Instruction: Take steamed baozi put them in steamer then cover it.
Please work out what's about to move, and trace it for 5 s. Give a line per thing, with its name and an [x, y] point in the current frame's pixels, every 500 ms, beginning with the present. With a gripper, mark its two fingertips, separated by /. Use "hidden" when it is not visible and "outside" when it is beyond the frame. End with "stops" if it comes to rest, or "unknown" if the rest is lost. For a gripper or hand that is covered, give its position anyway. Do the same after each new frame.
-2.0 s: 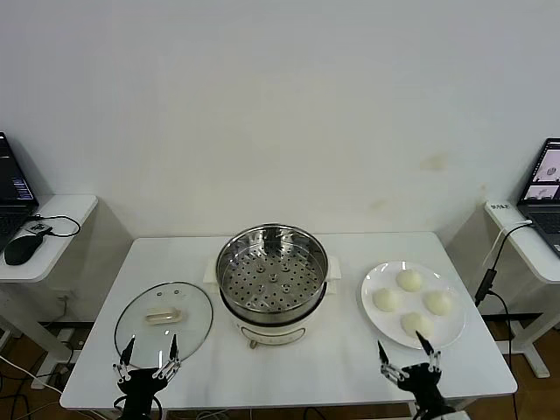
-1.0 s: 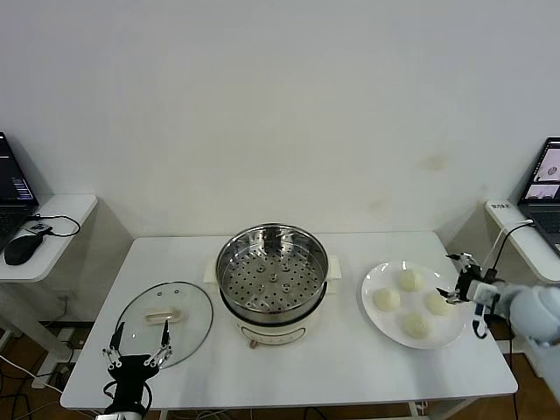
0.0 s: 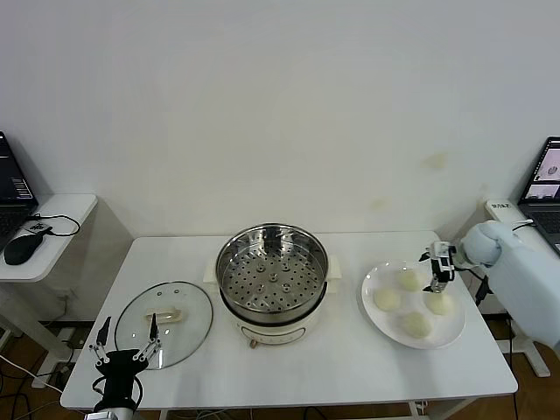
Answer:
white baozi: [409, 280] [409, 280] [409, 279] [410, 274] [395, 237] [338, 212] [287, 225] [277, 237] [270, 247] stops
robot's left gripper: [108, 317]/[152, 314] [106, 316]/[151, 313] [106, 316]/[150, 312] [107, 314]/[151, 311] [112, 311]/[156, 308] [106, 307]/[151, 304] [96, 307]/[142, 302] [98, 303]/[144, 299] stops
robot's right gripper: [418, 263]/[420, 291] [414, 267]/[417, 294] [411, 270]/[414, 292] [412, 263]/[416, 284] [393, 213]/[399, 237] [312, 198]/[324, 222] [263, 227]/[283, 245] [260, 239]/[283, 251] [258, 236]/[285, 249] [292, 205]/[314, 231] [379, 235]/[389, 268]

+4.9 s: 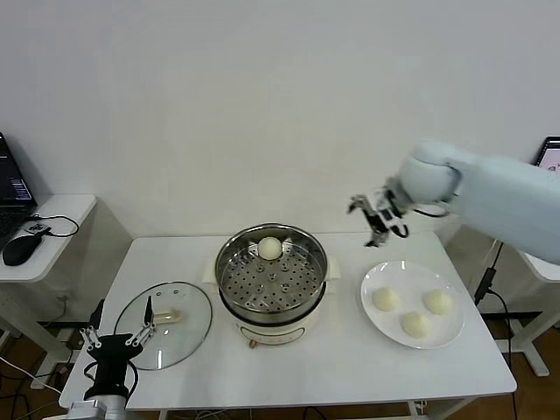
white baozi: [386, 299] [386, 299] [386, 299] [385, 299] [385, 297] [386, 267] [353, 227] [287, 235] [248, 252] [245, 262] [245, 267]
robot's right gripper: [367, 225]/[379, 257] [399, 268]/[406, 300] [397, 283]/[403, 313] [386, 284]/[390, 311] [386, 288]/[389, 309] [391, 256]/[395, 278] [338, 204]/[340, 229] [269, 221]/[271, 245] [247, 245]/[249, 269] [245, 255]/[247, 280] [274, 232]/[282, 263]

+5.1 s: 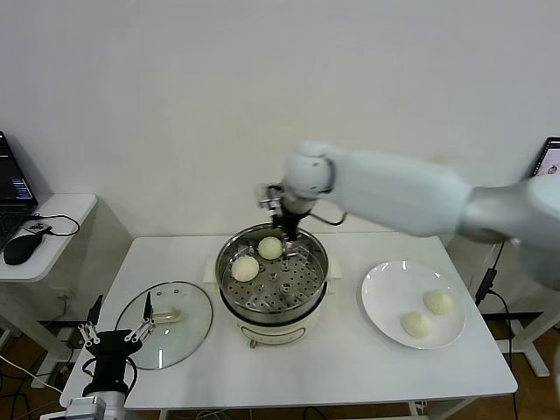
white baozi: [417, 325] [417, 325] [417, 325] [417, 325] [417, 325] [418, 322] [418, 301] [387, 255] [322, 233] [283, 254] [277, 269]
robot's right gripper: [289, 230]/[298, 261] [379, 252]/[393, 284] [414, 289]/[428, 322] [423, 306]/[436, 337] [417, 313]/[427, 343] [415, 315]/[423, 339] [421, 294]/[427, 318] [386, 233]/[392, 257] [308, 219]/[319, 243] [266, 258]/[284, 277] [258, 284]/[281, 298]

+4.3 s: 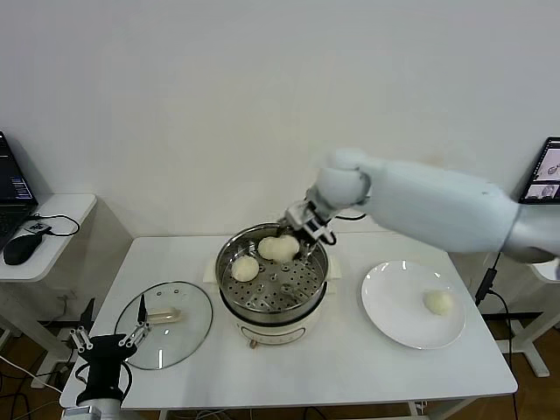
white baozi: [285, 249] [279, 263] [274, 278] [268, 292] stops
white baozi: [438, 302] [438, 302] [438, 302] [438, 302] [438, 302] [438, 302] [439, 302] [439, 302] [439, 301] [440, 292] [418, 257]
robot's left gripper: [91, 299]/[140, 296] [89, 298]/[138, 294] [91, 299]/[140, 295] [92, 296]/[141, 292] [103, 293]/[150, 291] [110, 294]/[157, 293] [109, 295]/[156, 295] [108, 296]/[155, 295] [108, 297]/[155, 296] [107, 296]/[154, 295] [111, 293]/[158, 293]
robot's right gripper: [277, 243]/[293, 264] [258, 277]/[279, 292] [257, 287]/[282, 302] [266, 256]/[293, 277] [350, 235]/[365, 267] [419, 264]/[429, 296] [443, 283]/[451, 314] [439, 289]/[445, 318] [440, 291]/[445, 317] [441, 292]/[445, 313] [426, 247]/[429, 270]

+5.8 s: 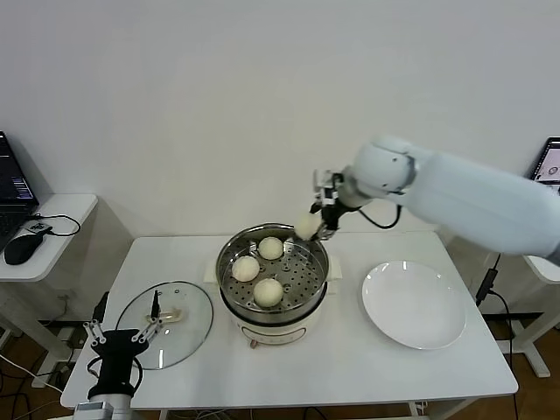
white baozi: [307, 226] [292, 251] [295, 265] stops
robot's left gripper: [106, 293]/[154, 291] [104, 293]/[152, 291] [106, 293]/[153, 291] [106, 292]/[153, 290] [107, 291]/[154, 289] [106, 289]/[151, 294] [124, 294]/[146, 314] [143, 298]/[150, 320] [149, 295]/[154, 317] [154, 292]/[159, 314] [155, 285]/[160, 307]
robot's right gripper: [312, 217]/[312, 242] [298, 243]/[297, 267] [300, 257]/[300, 280] [300, 246]/[300, 277] [311, 226]/[304, 259] [344, 203]/[319, 230] [454, 238]/[414, 248] [517, 273]/[469, 275] [524, 287]/[475, 288] [525, 293]/[476, 294] [522, 298]/[474, 299]

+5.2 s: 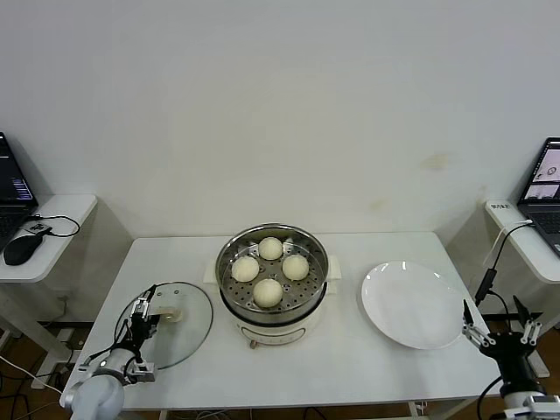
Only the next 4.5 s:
round glass lid: [164, 325] [161, 324] [151, 317] [154, 299] [181, 272] [219, 259] [256, 261] [272, 266] stops
robot's left gripper: [155, 285]/[161, 307] [157, 287]/[161, 301] [153, 291]/[154, 293] [132, 266]/[133, 268] [152, 230]/[154, 232] [210, 222]/[211, 224] [256, 228]/[256, 231] [272, 233]/[272, 235] [273, 235]/[273, 237] [271, 232]/[273, 246]
robot's right gripper: [518, 299]/[470, 300] [512, 301]/[465, 303] [507, 301]/[461, 303] [496, 302]/[450, 305] [476, 307]/[433, 311] [459, 311]/[418, 315] [448, 314]/[408, 318] [439, 318]/[400, 322] [436, 319]/[397, 323] [430, 321]/[392, 325]

